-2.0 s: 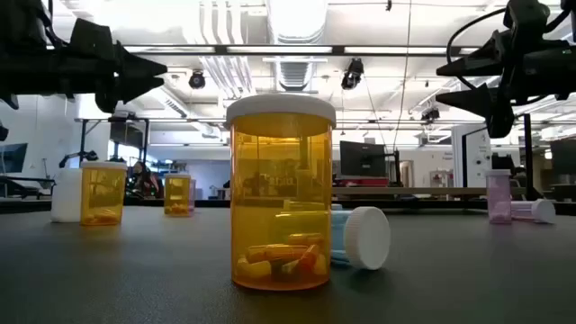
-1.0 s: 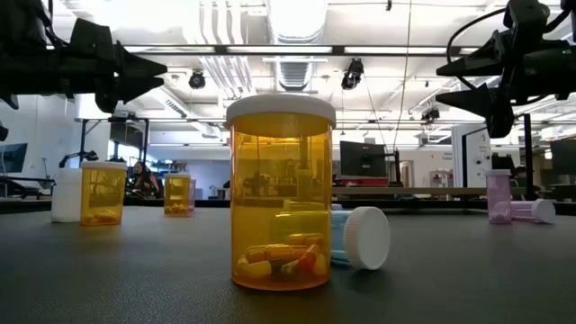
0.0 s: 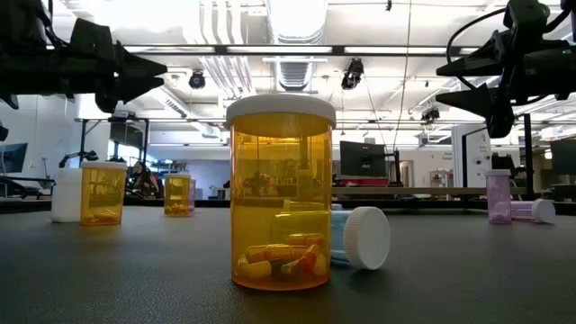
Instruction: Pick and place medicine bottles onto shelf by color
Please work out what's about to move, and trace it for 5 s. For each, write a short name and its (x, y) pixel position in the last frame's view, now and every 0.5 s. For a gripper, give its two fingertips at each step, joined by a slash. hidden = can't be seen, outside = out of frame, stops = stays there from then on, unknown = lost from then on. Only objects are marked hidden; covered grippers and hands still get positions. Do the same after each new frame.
robot's left gripper: (168, 94)/(172, 84) (168, 94)/(172, 84) (168, 94)/(172, 84) (168, 94)/(172, 84) (168, 94)/(172, 84) (166, 78)/(169, 66) (155, 48)/(157, 31) (149, 46)/(152, 29) (140, 18)/outside (199, 54)/(205, 40) (195, 111)/(205, 105)

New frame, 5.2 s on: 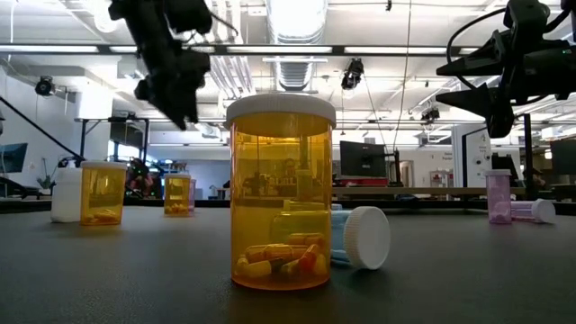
amber pill bottle with white cap: (177, 194) (177, 194) (177, 194) (177, 194) (180, 192) (218, 177) (268, 159) (304, 153) (335, 158) (340, 178) (339, 193)
robot's left gripper: (178, 131)/(189, 127) (165, 148)/(179, 147) (166, 162)/(187, 162) (164, 178)/(185, 180) (167, 183)/(180, 184) (208, 169)/(220, 164) (257, 151)/(269, 145) (302, 133)/(311, 127) (337, 144)/(340, 142) (337, 173)/(340, 175) (338, 177)/(342, 180)

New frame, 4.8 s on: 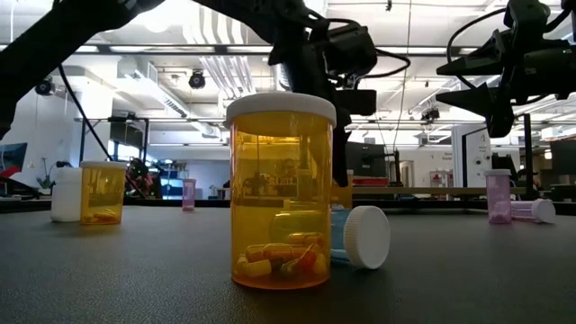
small pink pill bottle: (189, 195) (189, 195) (189, 195) (189, 195) (189, 195) (189, 195) (189, 195) (200, 195) (249, 162) (288, 160) (294, 174)
robot's left gripper: (335, 178)/(338, 180) (343, 175)/(350, 176) (331, 104)/(339, 98) (242, 117)/(253, 113) (188, 155)/(204, 154) (181, 174)/(199, 174) (182, 188)/(196, 189) (197, 187)/(203, 186) (241, 154)/(245, 151) (288, 152)/(292, 149) (298, 171)/(302, 169)

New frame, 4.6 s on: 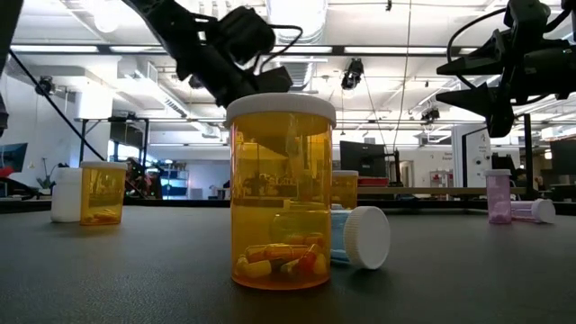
small pink pill bottle: (295, 161) (294, 177) (292, 192) stops
robot's left gripper: (292, 155)/(296, 153) (298, 172)/(302, 171) (295, 185)/(299, 184) (293, 186)/(299, 184) (294, 175)/(303, 171) (296, 147)/(305, 142) (302, 82)/(311, 71) (296, 61)/(305, 50) (296, 66)/(305, 56) (296, 66)/(305, 56) (291, 62)/(299, 52)
robot's right gripper: (437, 82)/(437, 103) (437, 82)/(437, 103) (437, 82)/(437, 103) (437, 82)/(437, 103) (437, 82)/(437, 103) (437, 82)/(437, 103) (437, 45)/(434, 76) (442, 26)/(435, 56) (434, 42)/(434, 68) (422, 18)/(426, 44) (447, 72)/(465, 87)

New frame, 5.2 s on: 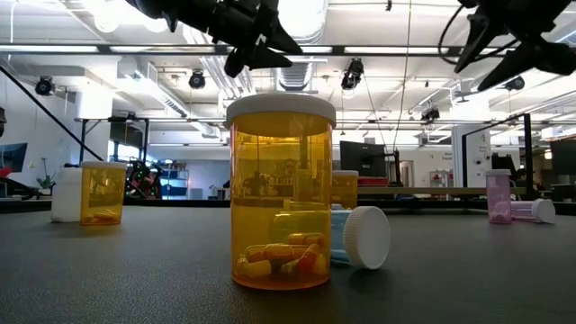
pink pill bottle with white cap: (499, 196) (499, 196) (499, 196) (499, 196) (499, 196) (500, 196) (486, 182) (460, 160) (445, 149) (454, 162) (454, 173)
robot's left gripper: (290, 63)/(299, 53) (287, 67)/(295, 57) (278, 53)/(285, 41) (275, 54)/(282, 42) (275, 55)/(282, 44) (275, 55)/(282, 44) (275, 55)/(282, 44) (272, 63)/(279, 52) (272, 61)/(279, 51) (274, 34)/(281, 23) (269, 27)/(276, 17)
robot's right gripper: (455, 81)/(476, 95) (465, 102)/(489, 111) (477, 130)/(500, 134) (483, 162)/(504, 160) (485, 175)/(504, 173) (493, 185)/(506, 185) (495, 179)/(506, 180) (453, 148)/(462, 150) (436, 140)/(438, 142) (452, 159)/(452, 159) (453, 173)/(451, 173)

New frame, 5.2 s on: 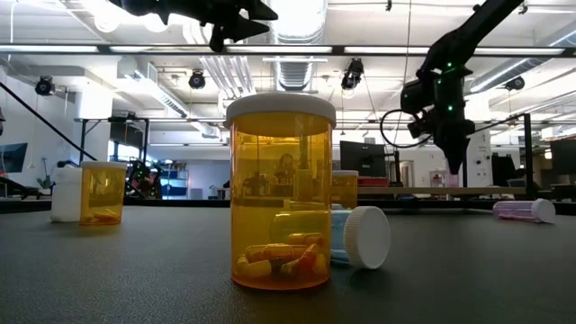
pink pill bottle with white cap: (453, 174) (448, 174) (446, 174) (439, 174) (437, 174) (445, 175) (444, 174) (443, 172) (444, 172) stops
robot's left gripper: (268, 27)/(276, 17) (266, 30)/(274, 20) (265, 32)/(272, 23) (265, 32)/(272, 23) (261, 35)/(269, 27) (257, 38)/(265, 31) (254, 40)/(263, 33) stops
robot's right gripper: (455, 173)/(454, 173) (450, 173)/(450, 173) (446, 173)/(448, 172) (439, 172)/(442, 172) (434, 167)/(436, 166) (450, 180)/(452, 179) (447, 177)/(450, 176) (445, 170)/(448, 169) (446, 170)/(448, 169) (448, 174)/(451, 173) (449, 177)/(451, 176)

